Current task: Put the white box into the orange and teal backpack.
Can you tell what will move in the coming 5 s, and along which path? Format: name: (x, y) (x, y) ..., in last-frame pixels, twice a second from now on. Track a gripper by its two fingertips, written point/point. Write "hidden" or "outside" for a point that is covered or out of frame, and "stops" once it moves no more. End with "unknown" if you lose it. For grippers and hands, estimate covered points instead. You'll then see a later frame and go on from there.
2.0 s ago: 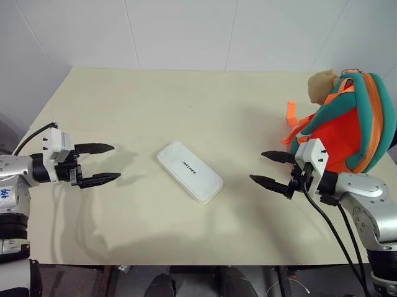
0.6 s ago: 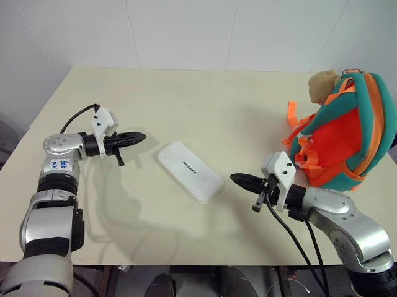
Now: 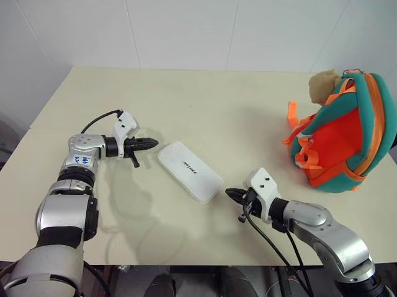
white plastic box: (190, 172) (190, 172) (188, 174) (187, 181) (195, 189) (195, 193) stops
left gripper: (159, 143)/(158, 142) (162, 148)/(161, 147) (158, 154)/(157, 153) (153, 170)/(153, 169) (156, 189)/(156, 187) (156, 192)/(156, 191) (155, 190)/(153, 186) (149, 187)/(142, 179) (142, 184)/(131, 171) (149, 183)/(141, 181) (156, 181)/(149, 187)
right gripper: (225, 191)/(226, 190) (220, 193)/(221, 191) (218, 189)/(219, 187) (224, 187)/(224, 185) (233, 185)/(234, 184) (234, 190)/(235, 189) (237, 192)/(240, 187) (242, 193)/(249, 181) (246, 195)/(259, 176) (240, 191)/(251, 171) (235, 189)/(245, 169)

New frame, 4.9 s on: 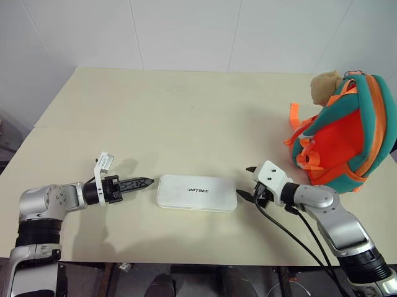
white plastic box: (195, 193) (195, 193) (192, 192) (192, 190) (194, 188) (187, 173) (183, 164) stops
orange and teal backpack: (344, 132) (344, 132) (344, 132) (344, 132) (344, 132) (344, 132) (344, 132) (344, 132) (344, 132) (340, 129) (336, 127)
tan plush keychain: (324, 87) (324, 87) (324, 87) (324, 87) (324, 87) (324, 87) (324, 87) (324, 87) (324, 87) (319, 84) (316, 83)
left gripper: (154, 180)/(147, 186) (164, 184)/(155, 189) (172, 185)/(163, 191) (176, 182)/(167, 188) (176, 179)/(171, 183) (168, 165)/(165, 168) (163, 158)/(160, 161) stops
right gripper: (236, 189)/(246, 168) (233, 190)/(243, 170) (232, 190)/(241, 169) (232, 192)/(241, 171) (235, 192)/(244, 170) (245, 181)/(259, 161) (270, 165)/(295, 152) (282, 141)/(315, 135) (294, 124)/(327, 123) (297, 106)/(325, 106) (301, 101)/(316, 100)

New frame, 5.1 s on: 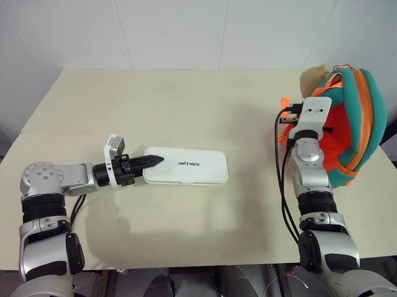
white plastic box: (185, 166) (172, 161) (158, 154) (148, 146) (137, 130) (140, 113) (162, 126) (166, 123) (170, 120) hidden hidden
orange and teal backpack: (336, 127) (316, 123) (291, 132) (272, 143) (269, 155) (272, 165) stops
tan plush keychain: (316, 83) (272, 92) (238, 113) (214, 135) (224, 155) (230, 169) (232, 170) (228, 165) (227, 161) (226, 161) (222, 161)
left gripper: (164, 158)/(161, 162) (151, 154)/(148, 158) (138, 147)/(135, 150) (127, 139)/(125, 143) (116, 125)/(113, 129) (112, 112)/(109, 114) (129, 126)/(125, 120) (135, 123)/(130, 114) (140, 120)/(135, 111) (165, 128)/(161, 118) (196, 137)/(194, 127)
right gripper: (302, 100)/(314, 100) (256, 109)/(268, 106) (234, 136)/(247, 129) (226, 165)/(238, 155) (253, 185)/(261, 173) (265, 202)/(273, 187) (261, 200)/(268, 186) (257, 197)/(265, 184) (255, 196)/(263, 183) (253, 196)/(260, 182) (249, 195)/(257, 181)

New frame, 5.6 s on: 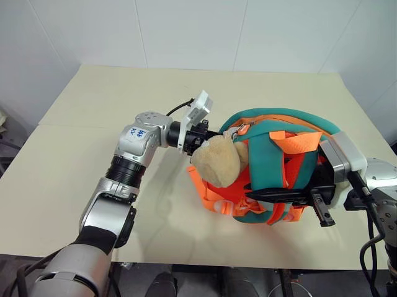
orange and teal backpack: (270, 164) (268, 165) (264, 160) (265, 158) (265, 157) (262, 155) (255, 153) (253, 155) (249, 156) (243, 155) (242, 154)
tan plush keychain: (218, 160) (216, 165) (215, 160) (217, 155) (220, 155) (217, 150) (203, 143) (185, 132) (162, 147) (157, 172) (164, 179)
left gripper: (234, 148)/(233, 139) (226, 160)/(228, 148) (202, 160)/(208, 131) (187, 151)/(187, 120) (214, 161)/(207, 130) (222, 158)/(213, 131) (205, 145)/(199, 127) (184, 133)/(180, 119) (162, 147)/(159, 133) (156, 172)/(155, 160) (164, 180)/(165, 167)
right gripper: (245, 194)/(253, 181) (244, 192)/(252, 179) (242, 190)/(250, 177) (241, 186)/(249, 173) (238, 183)/(246, 171) (237, 181)/(245, 170) (237, 181)/(244, 171) stops

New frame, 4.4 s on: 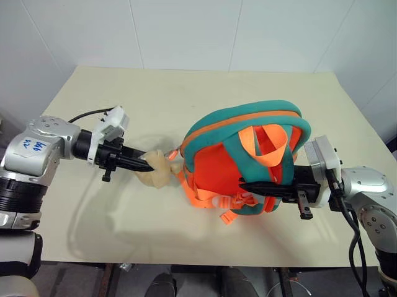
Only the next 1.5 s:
tan plush keychain: (156, 170) (162, 179) (170, 179) (175, 178)
left gripper: (154, 170)/(154, 157) (162, 179)/(162, 167) (164, 177)/(165, 160) (156, 171)/(158, 148)
right gripper: (239, 185)/(245, 175) (238, 184)/(244, 174) (244, 190)/(251, 169) (254, 201)/(263, 165)

